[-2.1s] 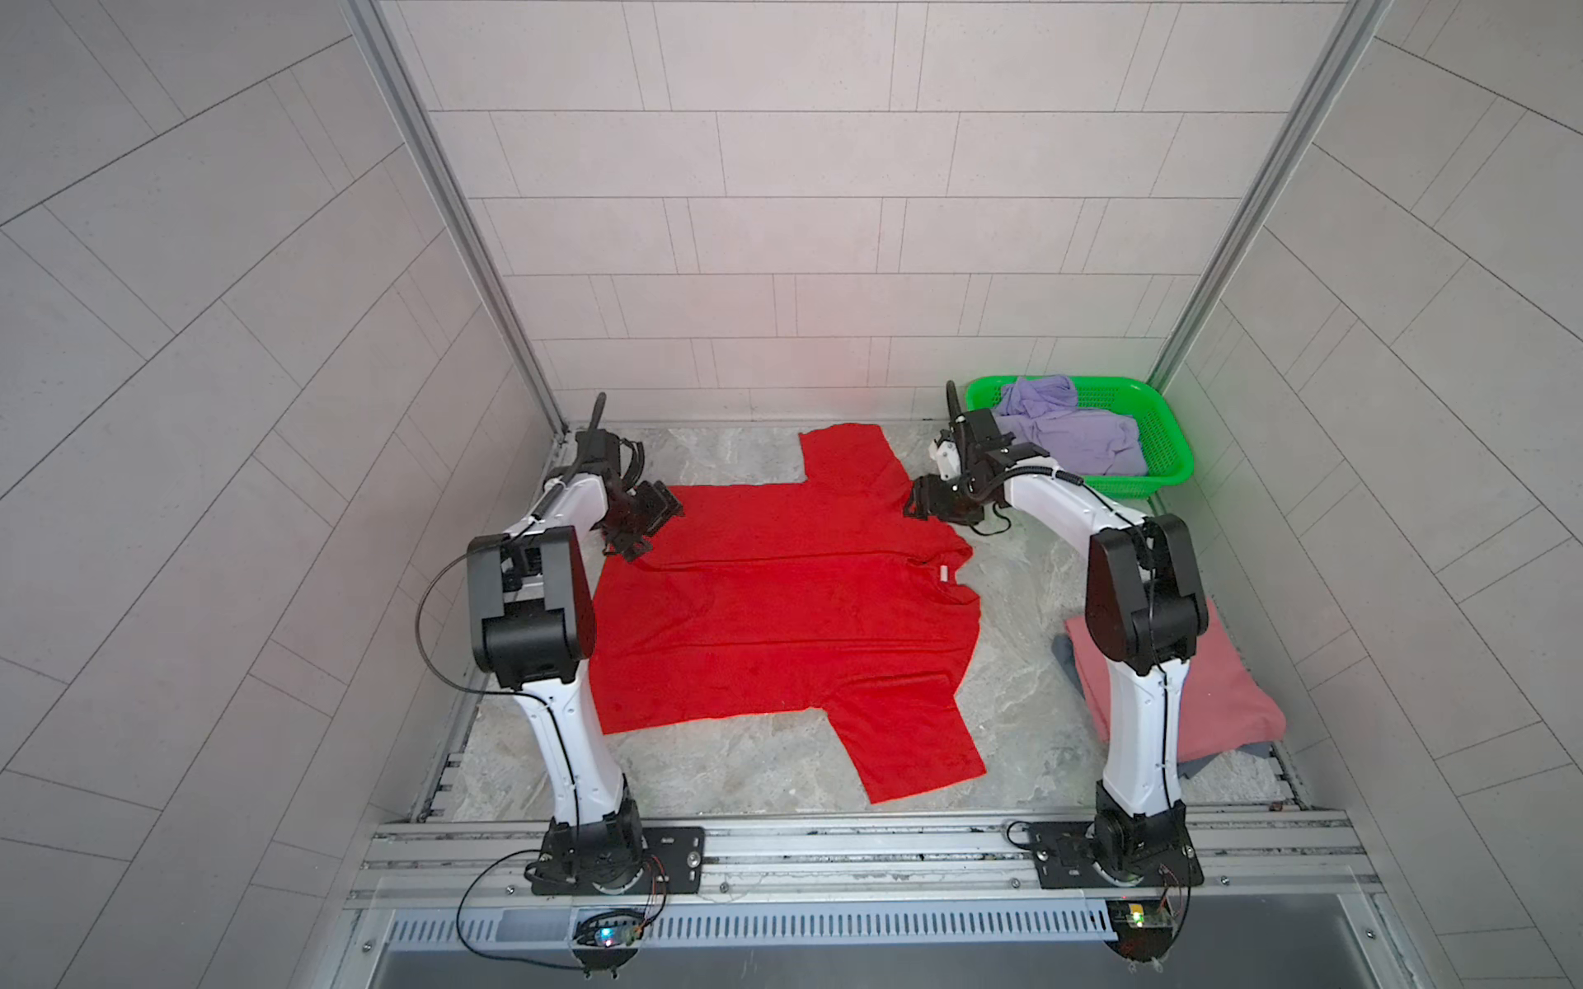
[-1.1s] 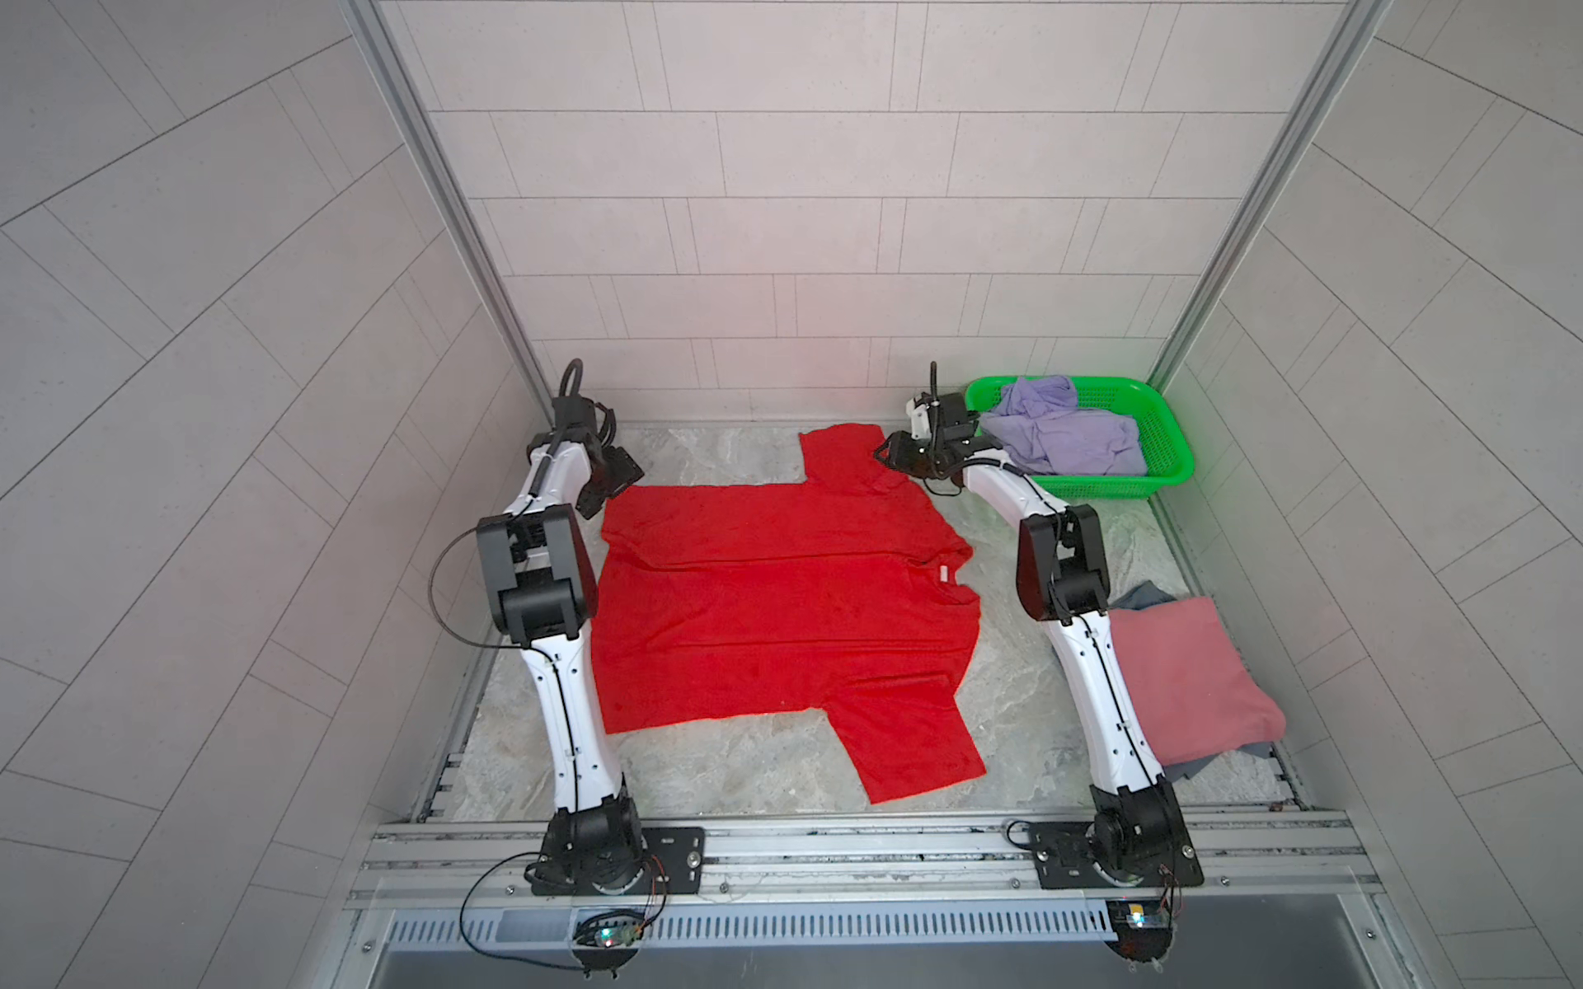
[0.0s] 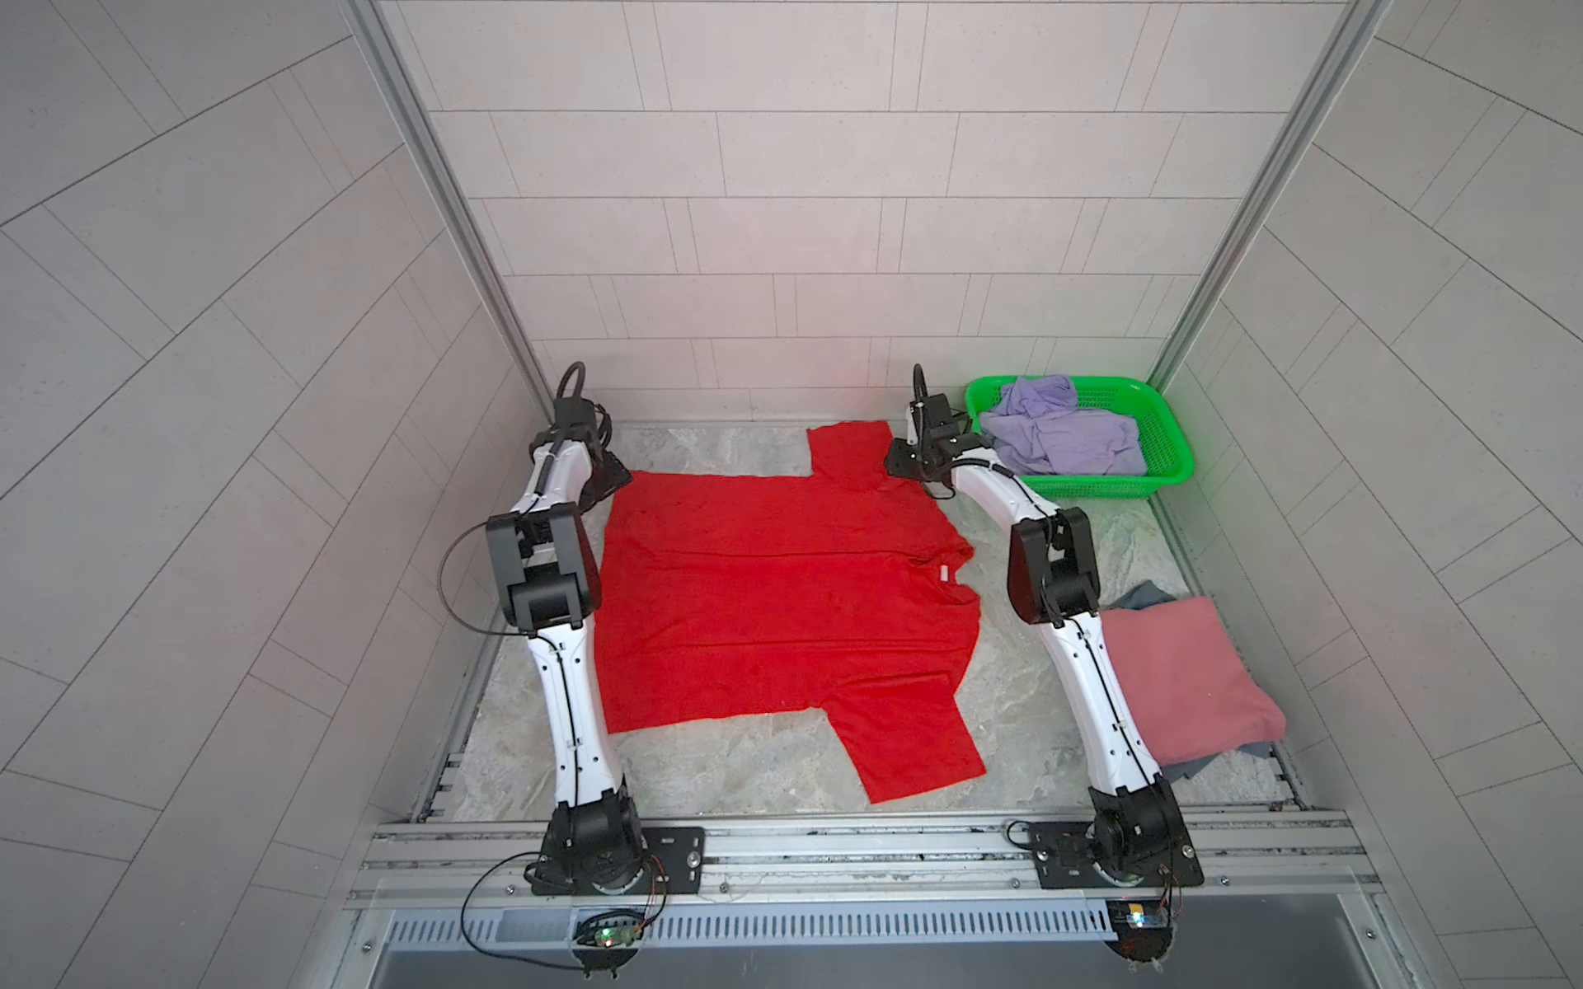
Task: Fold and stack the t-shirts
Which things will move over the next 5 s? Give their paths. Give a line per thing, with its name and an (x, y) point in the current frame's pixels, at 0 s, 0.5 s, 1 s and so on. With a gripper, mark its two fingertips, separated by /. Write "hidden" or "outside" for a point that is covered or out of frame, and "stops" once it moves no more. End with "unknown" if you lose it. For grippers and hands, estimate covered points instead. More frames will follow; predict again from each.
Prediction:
left gripper: (621, 485)/(631, 475) (621, 480)/(643, 460) (633, 485)/(660, 457) (642, 459)/(655, 446) (634, 458)/(642, 451) (617, 536)/(627, 525) (609, 559)/(631, 532) (579, 564)/(621, 517) stops
right gripper: (890, 472)/(886, 465) (890, 472)/(886, 465) (893, 472)/(888, 465) (898, 444)/(893, 436) (915, 451)/(910, 443) (933, 548)/(928, 540) (937, 566)/(930, 556) (937, 527)/(927, 507) (923, 517)/(915, 504) (924, 520)/(919, 511) (920, 534)/(915, 526)

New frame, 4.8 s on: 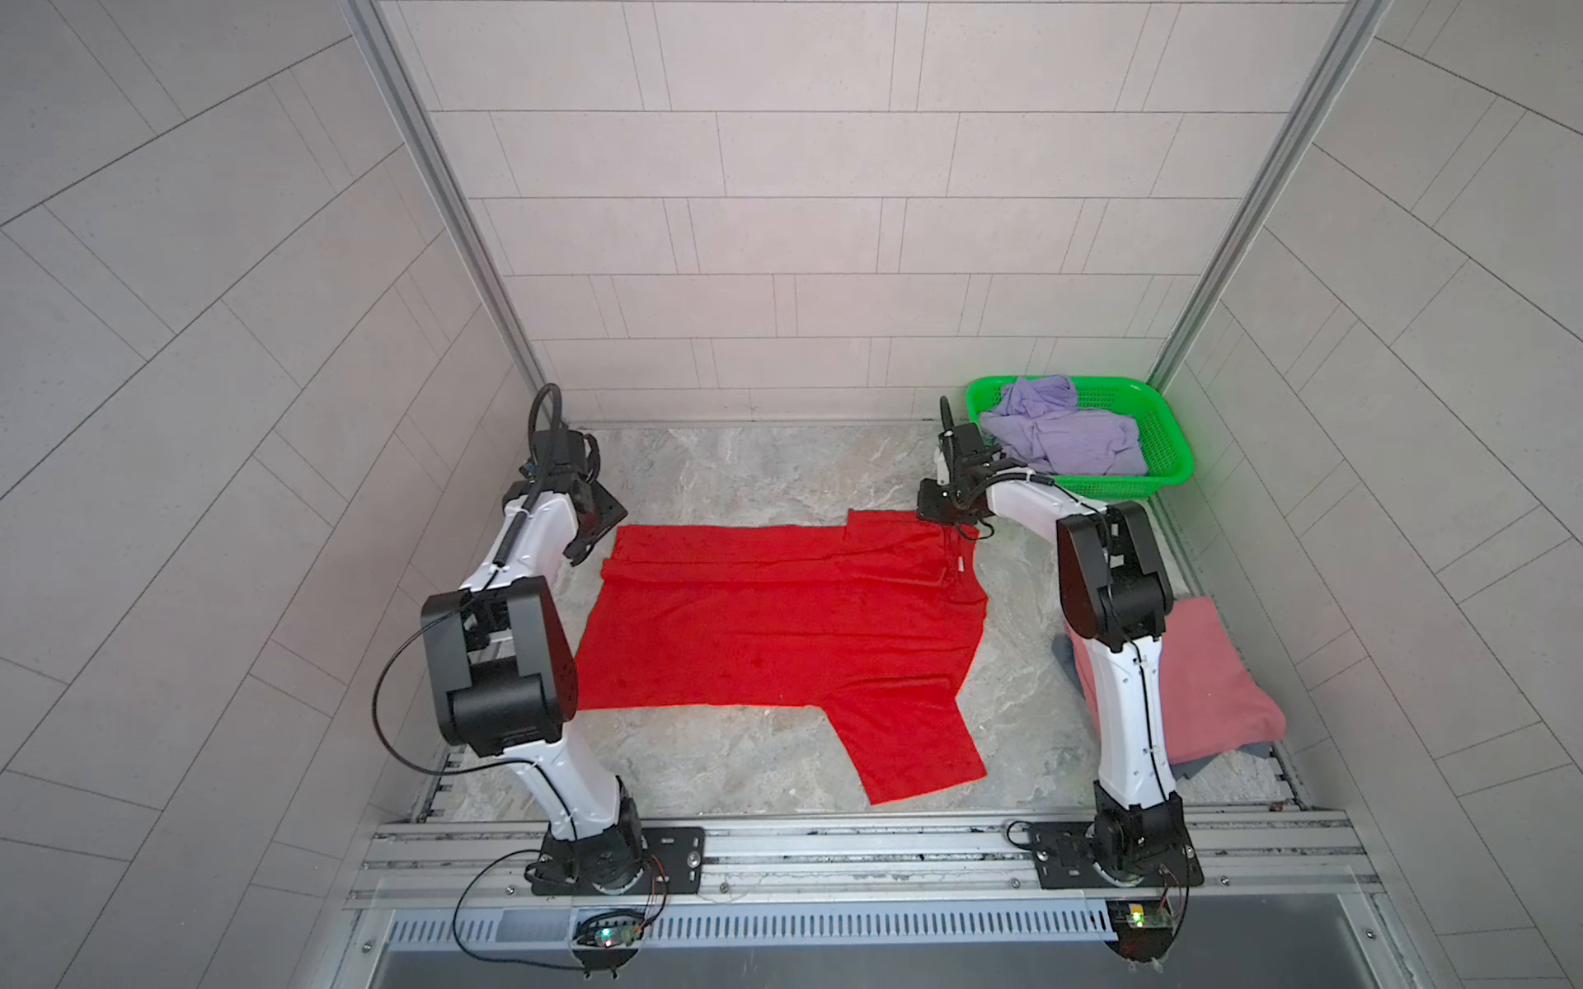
left gripper: (581, 561)/(626, 512) (581, 571)/(630, 520) (581, 580)/(633, 528) (602, 577)/(657, 534) (652, 574)/(708, 543) (682, 573)/(738, 545) (654, 570)/(713, 536) (706, 557)/(758, 531) (761, 575)/(815, 562) (754, 604)/(810, 592) (716, 575)/(771, 555)
right gripper: (923, 522)/(918, 514) (915, 557)/(909, 548) (923, 606)/(911, 588) (915, 613)/(899, 590) (876, 583)/(864, 567) (846, 594)/(834, 582) (819, 628)/(807, 620) (831, 592)/(819, 580) (874, 568)/(864, 560) (889, 560)/(879, 552) (894, 561)/(885, 551)

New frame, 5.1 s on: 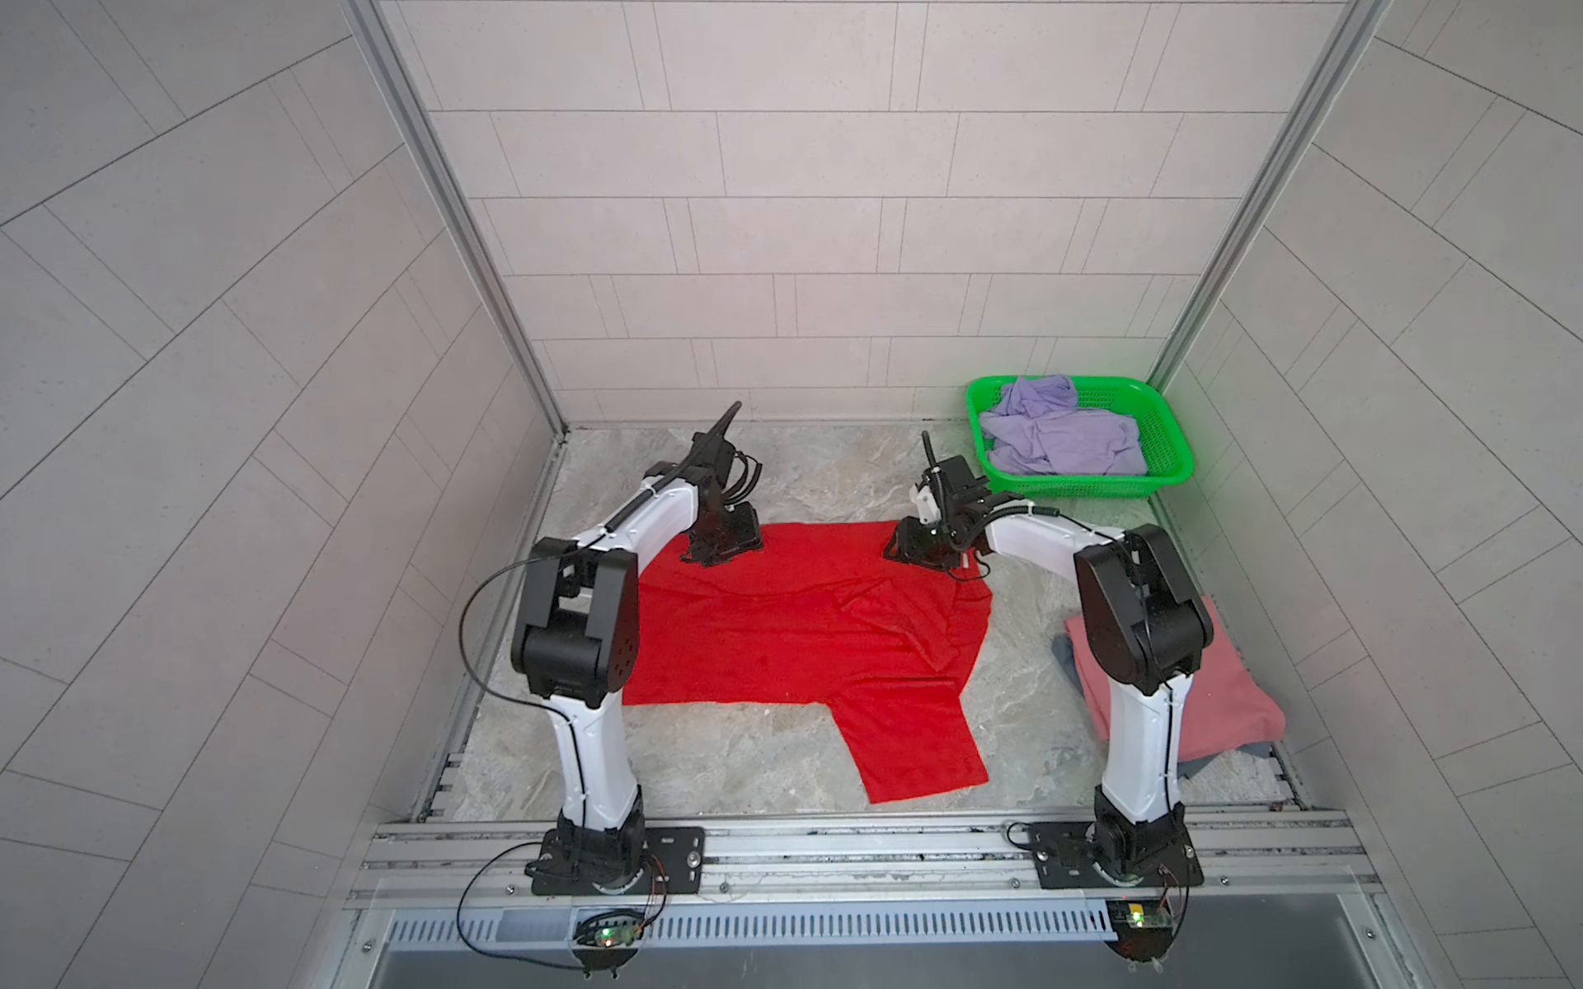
red t-shirt: (801, 633) (800, 633) (799, 633) (799, 633) (799, 633) (799, 633) (799, 633) (784, 637) (769, 642) (767, 643) (770, 620)
left gripper: (707, 566)/(762, 544) (685, 570)/(739, 547) (662, 574)/(717, 550) (648, 583)/(704, 559) (644, 597)/(701, 576) (645, 599)/(702, 579) (652, 594)/(711, 572) (632, 608)/(687, 588) (596, 619)/(644, 595) (613, 599)/(666, 566) (629, 572)/(680, 534)
right gripper: (895, 561)/(886, 551) (896, 559)/(887, 549) (897, 557)/(889, 547) (900, 556)/(892, 547) (904, 556)/(895, 549) (907, 556)/(897, 549) (912, 556)/(902, 549) (913, 556)/(903, 549) (911, 554)/(903, 547) (893, 558)/(884, 551) (883, 527)/(873, 517)

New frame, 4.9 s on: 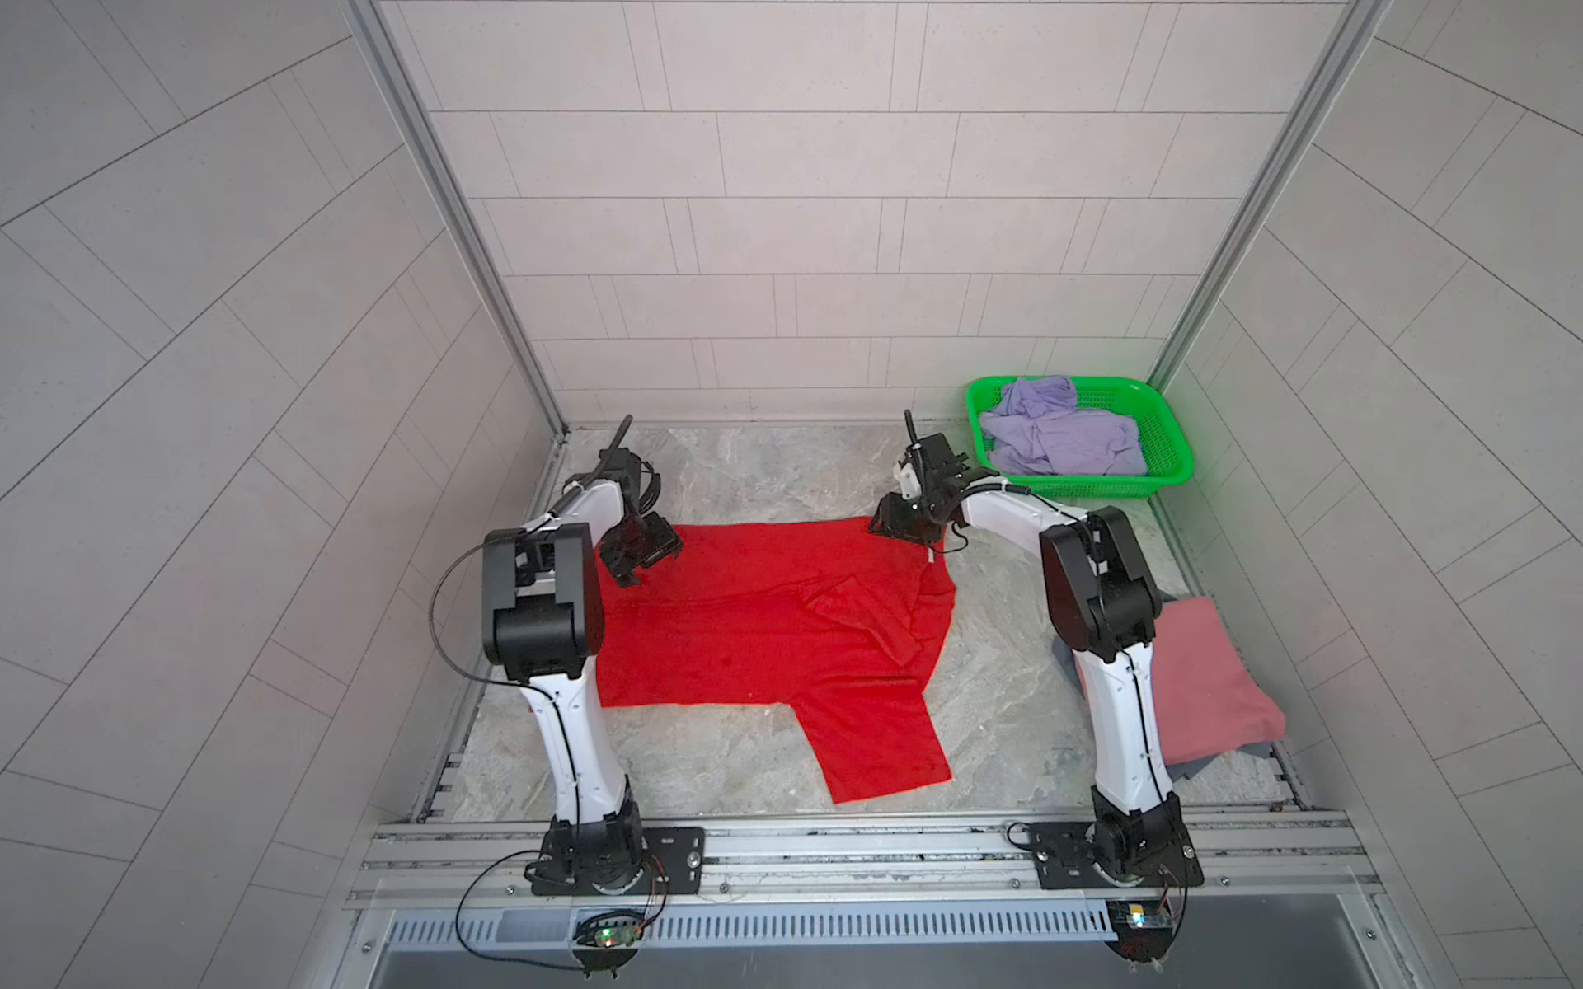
red t-shirt: (767, 633) (778, 584) (784, 554) (784, 554) (784, 554) (784, 554) (784, 552) (784, 528) (779, 504) stops
left gripper: (631, 584)/(683, 546) (626, 542)/(673, 500) (600, 553)/(642, 507) (563, 616)/(599, 570) (571, 623)/(594, 593) (588, 615)/(600, 600) (593, 611)/(601, 601) (588, 555)/(595, 543) (591, 512)/(601, 499) (588, 515)/(610, 484) (616, 512)/(656, 471)
right gripper: (881, 537)/(871, 527) (890, 501)/(880, 491) (897, 532)/(884, 522) (903, 635)/(883, 626) (896, 686)/(872, 676) (888, 710)/(868, 702) (894, 701)/(884, 695) (884, 559)/(876, 552) (915, 445)/(910, 438) (924, 464)/(913, 450) (905, 496)/(889, 482)

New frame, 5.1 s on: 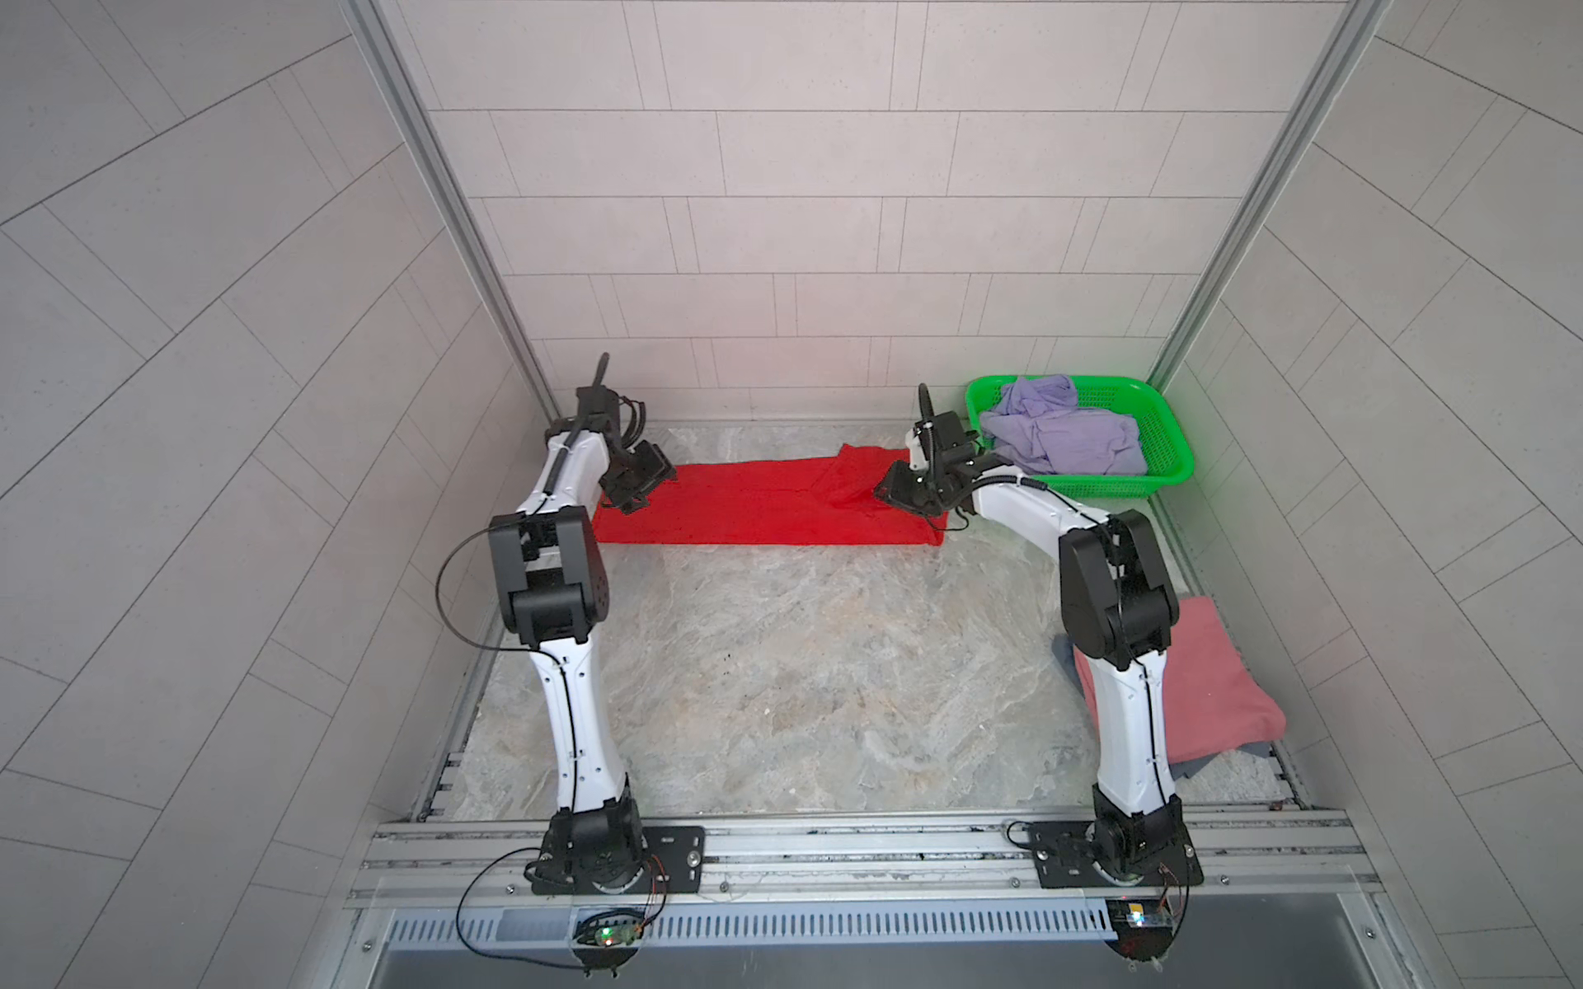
red t-shirt: (777, 502) (777, 502) (759, 546) (759, 557) (773, 561) (804, 558) (819, 556) (819, 556) (819, 556) (819, 556) (823, 585)
left gripper: (631, 509)/(675, 470) (641, 537)/(683, 499) (693, 650)/(740, 616) (684, 620)/(734, 593) (698, 642)/(753, 618) (737, 647)/(793, 624) (705, 631)/(767, 598) (727, 685)/(762, 663) (730, 687)/(762, 665) (744, 680)/(757, 670) (747, 715)/(755, 707)
right gripper: (893, 507)/(876, 494) (903, 529)/(888, 519) (890, 477)/(878, 467) (857, 497)/(843, 487) (839, 495)/(824, 484) (855, 482)/(838, 467) (895, 470)/(883, 450) (900, 702)/(873, 682) (856, 705)/(829, 680) (846, 697)/(838, 690) (875, 724)/(869, 717)

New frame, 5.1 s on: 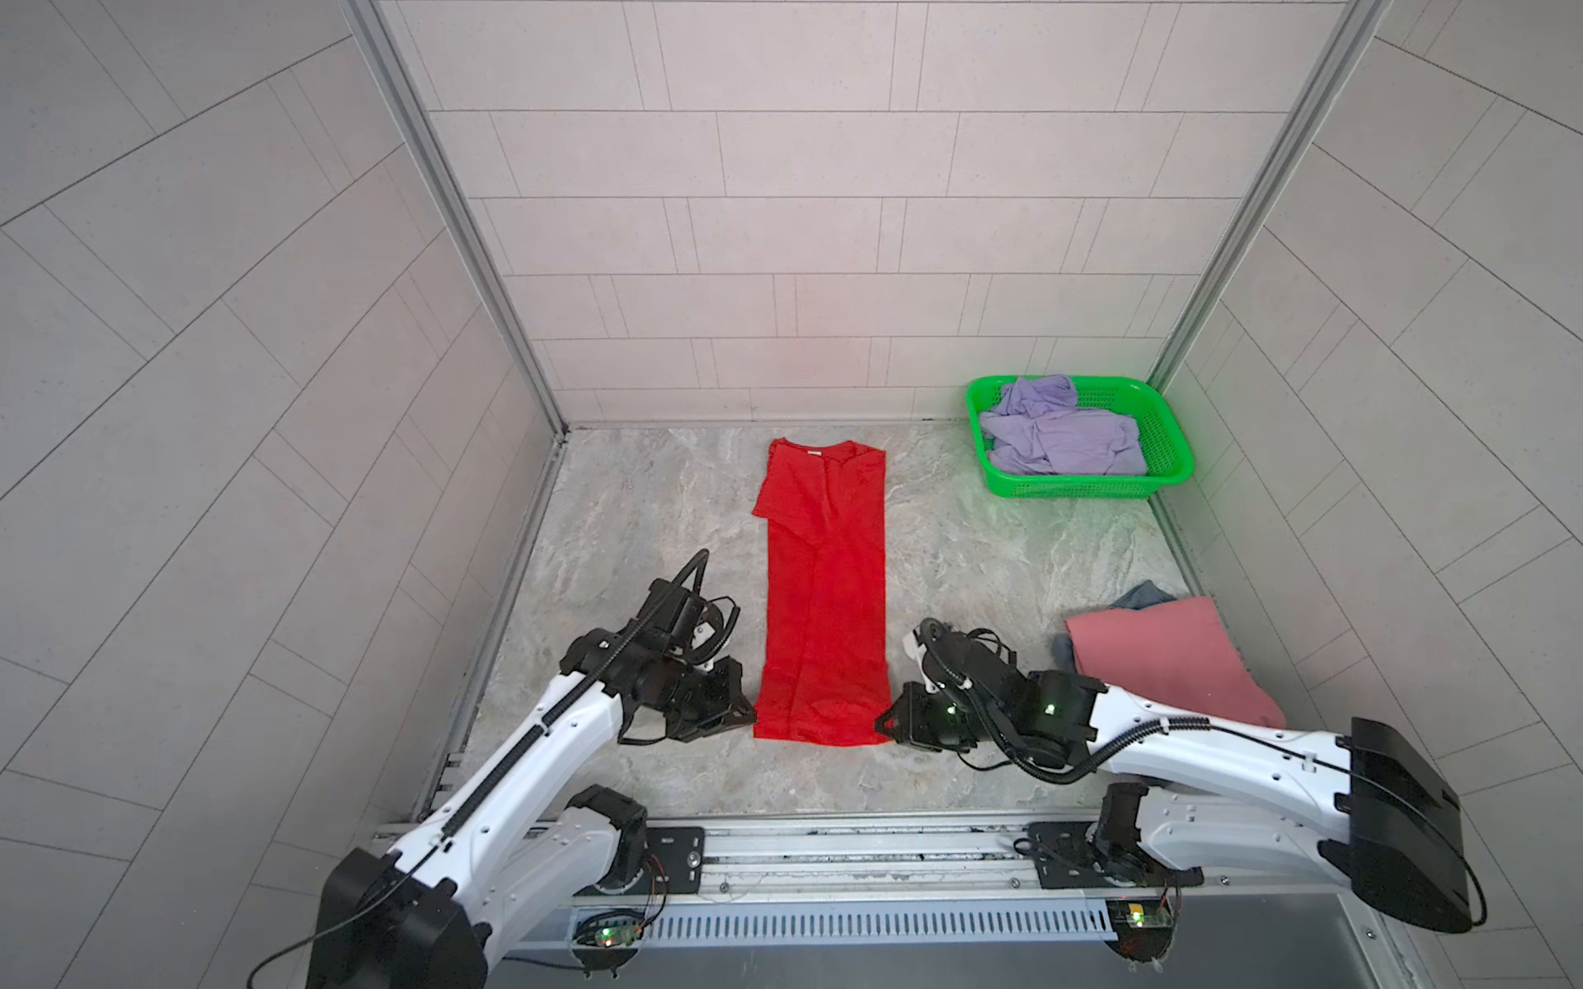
red t-shirt: (824, 591) (824, 555) (824, 549) (824, 549) (824, 549) (824, 558) (823, 584) (822, 602) (826, 579) stops
left gripper: (747, 722)/(754, 715) (767, 610)/(779, 599) (749, 550)/(773, 532) (730, 587)/(760, 562) (749, 675)/(779, 645) (767, 663)/(777, 651) (763, 669)/(771, 662) (760, 638)/(770, 629) (767, 521)/(790, 502) (737, 542)/(775, 515) (740, 621)/(782, 593)
right gripper: (881, 729)/(876, 722) (878, 619)/(869, 609) (885, 558)/(867, 542) (899, 590)/(876, 573) (890, 655)/(863, 640) (874, 660)/(862, 649) (869, 683)/(862, 676) (868, 660)/(861, 652) (879, 524)/(862, 512) (882, 540)/(865, 531) (858, 591)/(843, 584)

